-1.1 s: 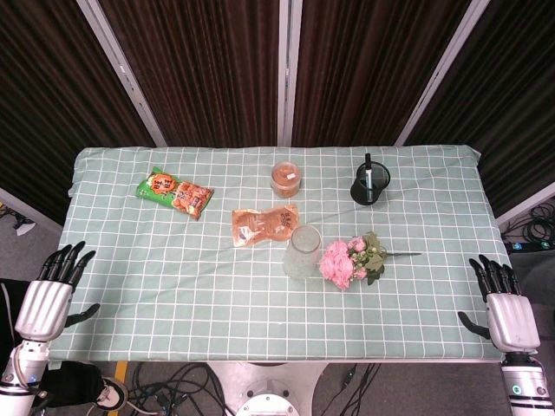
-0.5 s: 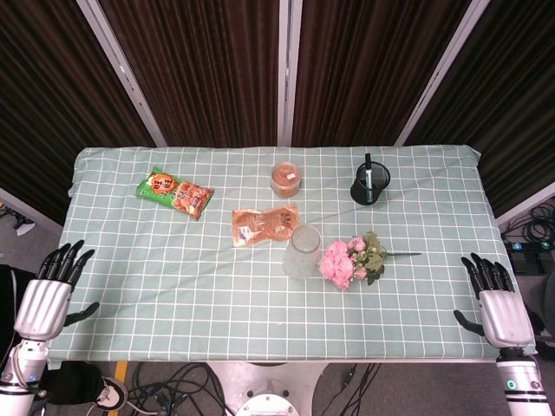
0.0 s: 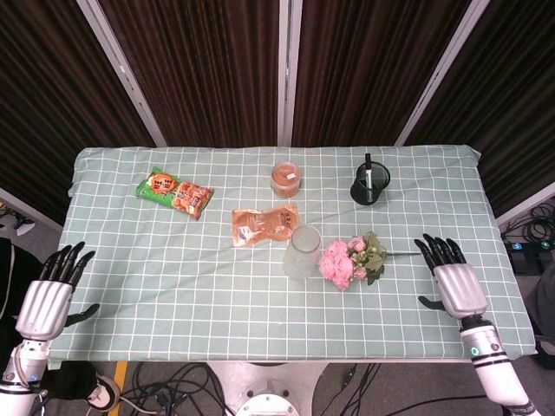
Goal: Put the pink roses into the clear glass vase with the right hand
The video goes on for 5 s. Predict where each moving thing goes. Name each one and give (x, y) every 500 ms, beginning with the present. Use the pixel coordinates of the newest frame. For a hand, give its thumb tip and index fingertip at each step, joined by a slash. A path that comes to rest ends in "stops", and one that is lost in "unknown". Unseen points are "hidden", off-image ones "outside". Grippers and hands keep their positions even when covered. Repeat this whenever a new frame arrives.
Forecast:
pink rose bouquet: (356, 261) (356, 261) (356, 261) (357, 262) (364, 255) (378, 232) (347, 210) (327, 211) (316, 220) (306, 231) (297, 234)
right robot hand: (419, 297)/(415, 240) (383, 288)/(369, 232) (363, 281)/(347, 231) (356, 279)/(341, 237) (365, 268)/(353, 234) (383, 246)/(369, 206) (367, 230)/(337, 172) (345, 231)/(317, 176) (329, 239)/(302, 190) (313, 253)/(297, 196) (302, 261)/(298, 186)

